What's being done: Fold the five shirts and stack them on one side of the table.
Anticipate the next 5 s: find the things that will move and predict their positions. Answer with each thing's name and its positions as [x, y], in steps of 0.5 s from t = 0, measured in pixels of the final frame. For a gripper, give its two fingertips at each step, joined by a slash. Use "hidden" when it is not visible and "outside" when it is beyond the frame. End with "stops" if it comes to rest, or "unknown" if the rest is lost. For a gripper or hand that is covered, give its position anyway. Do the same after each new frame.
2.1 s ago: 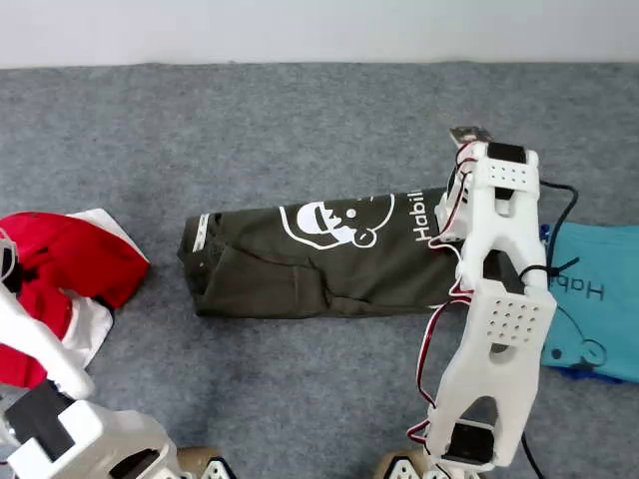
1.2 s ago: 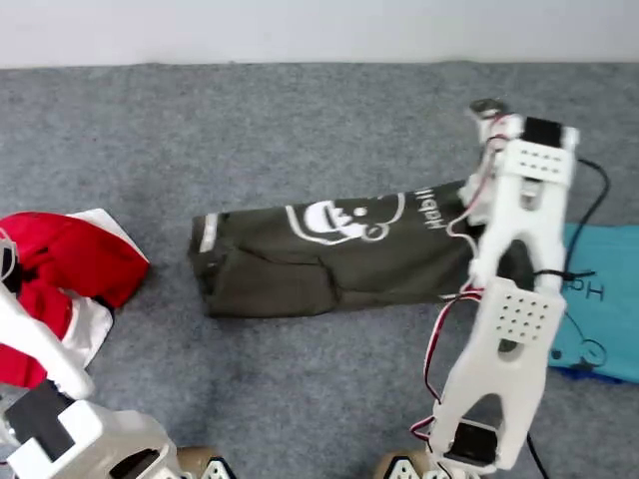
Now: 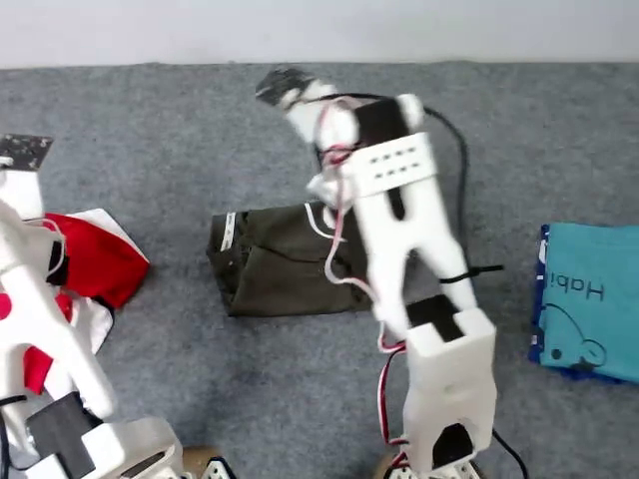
dark olive printed shirt: [310, 255] [298, 258] [292, 259] [292, 259] [292, 260] [291, 264] [291, 272] stops
left gripper: [60, 271]/[35, 281] [72, 283]/[46, 293] [72, 283]/[46, 293] [72, 283]/[46, 293] [43, 297]/[17, 306] [30, 303]/[6, 313] stops
right gripper: [339, 212]/[350, 207] [268, 237]/[278, 231] [228, 249]/[240, 239] [296, 222]/[319, 210] [304, 241]/[326, 229] [244, 274]/[257, 263] [278, 255]/[292, 244] [273, 260]/[292, 249] [262, 284]/[281, 272] [260, 294]/[275, 283] [277, 258]/[294, 248]

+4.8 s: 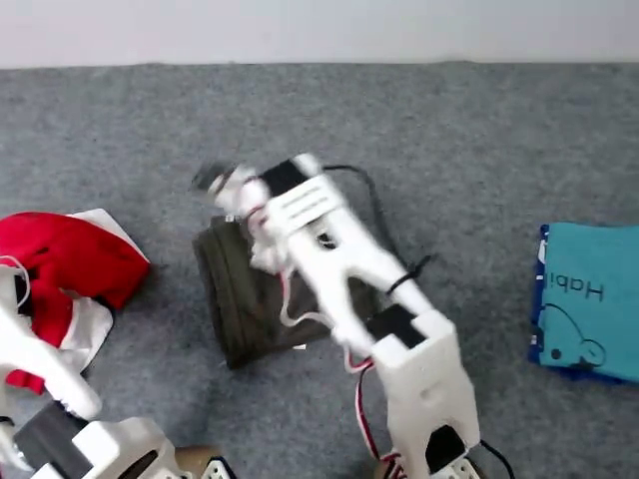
dark olive printed shirt: [289, 277] [291, 276] [294, 275] [297, 273] [297, 273] [297, 273] [297, 273] [297, 273] [299, 273] [354, 269] [395, 256]
left gripper: [30, 303]/[6, 313] [30, 303]/[6, 313] [30, 303]/[6, 313] [30, 303]/[6, 313] [33, 304]/[8, 314] [36, 304]/[11, 314] [39, 305]/[13, 315] [41, 306]/[15, 316] [42, 306]/[16, 316] [44, 306]/[18, 316] [49, 302]/[23, 312]
right gripper: [274, 263]/[290, 253] [282, 250]/[300, 240] [290, 237]/[310, 227] [298, 224]/[319, 214] [306, 235]/[331, 223] [314, 247]/[343, 232] [321, 256]/[349, 241] [326, 259]/[347, 250] [334, 261]/[346, 256] [398, 250]/[409, 245] [438, 226]/[452, 220]

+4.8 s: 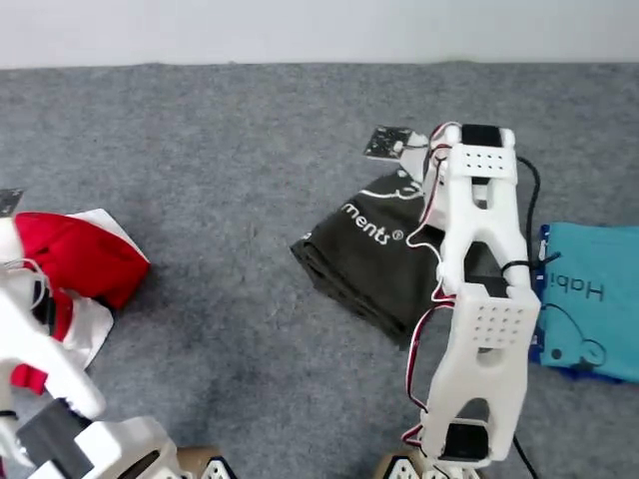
dark olive printed shirt: [397, 257] [391, 253] [386, 248] [384, 247] [384, 247] [409, 255] [439, 264] [494, 272] [566, 278] [609, 284] [610, 287]
left gripper: [48, 304]/[22, 314] [50, 298]/[24, 308] [52, 291]/[26, 301] [52, 289]/[26, 299] [39, 296]/[13, 306] [34, 298]/[9, 308] stops
right gripper: [444, 230]/[454, 224] [428, 220]/[450, 215] [411, 210]/[445, 207] [401, 223]/[441, 229] [398, 237]/[435, 251] [424, 239]/[451, 251] [458, 239]/[474, 246] [515, 249]/[525, 255] [587, 266]/[596, 273] [631, 277]/[637, 286] [623, 272]/[637, 284]

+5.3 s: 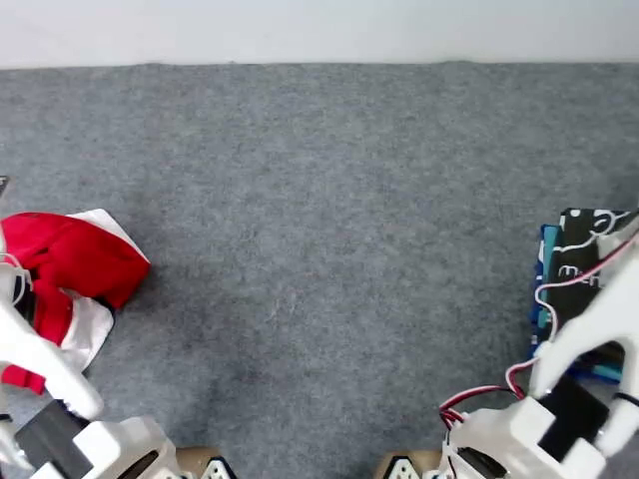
red shirt: [56, 281] [56, 281] [56, 281] [56, 281] [56, 280] [57, 276] [73, 259] [166, 223] [282, 258] [247, 274] [233, 274]
left gripper: [30, 299]/[6, 309] [30, 299]/[6, 309] [30, 299]/[6, 309] [53, 309]/[4, 307] [44, 303]/[8, 301] [22, 278]/[8, 281] [29, 225]/[18, 227] [143, 150]/[129, 148] [275, 179]/[262, 171] [164, 228]/[152, 220] [128, 249]/[117, 242]
right gripper: [615, 265]/[637, 279] [608, 273]/[633, 287] [600, 281]/[629, 294] [573, 310]/[603, 320] [560, 327]/[590, 333] [559, 329]/[589, 334] [559, 329]/[589, 334] [557, 331]/[587, 335] [532, 335]/[562, 337] [448, 334]/[475, 324] [386, 309]/[409, 296]

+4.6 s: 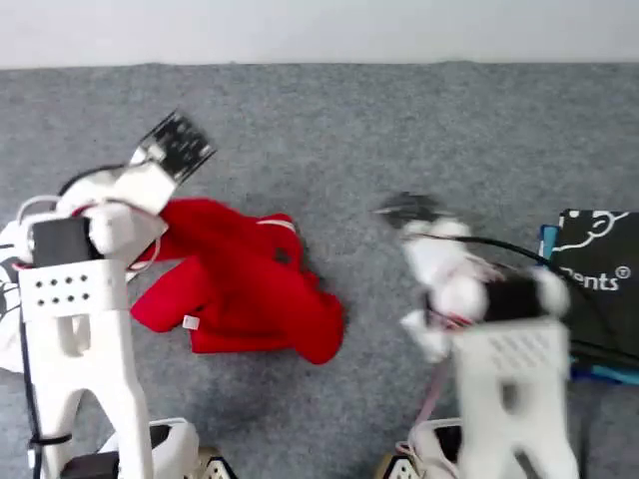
red shirt: [240, 277] [231, 273] [223, 268] [217, 265] [216, 265] [215, 265] [217, 267] [220, 268] [226, 271] [250, 279] [252, 279]
left gripper: [142, 237]/[130, 230] [125, 252]/[113, 244] [107, 267]/[97, 259] [97, 276]/[87, 269] [98, 276]/[87, 269] [99, 276]/[88, 269] [103, 277]/[92, 270] [108, 279]/[96, 271] [118, 284]/[106, 276] [148, 309]/[136, 301] [150, 309]/[138, 301]
right gripper: [431, 334]/[457, 321] [374, 302]/[397, 290] [318, 271]/[337, 258] [282, 258]/[300, 247] [277, 274]/[297, 265] [272, 289]/[294, 283] [289, 282]/[309, 274] [307, 274]/[325, 265] [322, 270]/[339, 262] [326, 285]/[349, 283] [318, 245]/[337, 237]

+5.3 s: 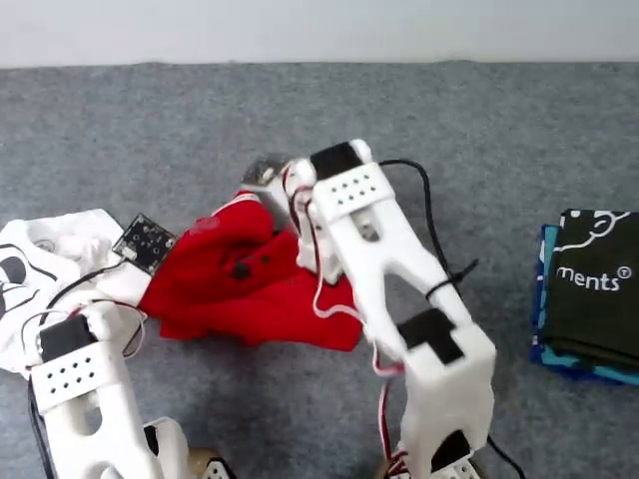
red shirt: [250, 279] [250, 279] [245, 265] [243, 265] [244, 266] [246, 268] [248, 268] [250, 269] [254, 270] stops
left gripper: [140, 311]/[128, 303] [141, 313]/[129, 305] [141, 313]/[129, 305] [141, 313]/[129, 305] [152, 314]/[140, 306] [160, 314]/[148, 306] [161, 316]/[148, 306] [155, 313]/[136, 301] [144, 305]/[116, 292] [143, 308]/[108, 292] [183, 353]/[151, 327]
right gripper: [318, 273]/[339, 267] [308, 299]/[327, 293] [299, 249]/[315, 242] [301, 245]/[322, 239] [288, 269]/[313, 266] [290, 293]/[314, 295] [300, 295]/[316, 294] [319, 273]/[331, 269] [348, 240]/[359, 234] [371, 217]/[382, 210] [370, 233]/[381, 226]

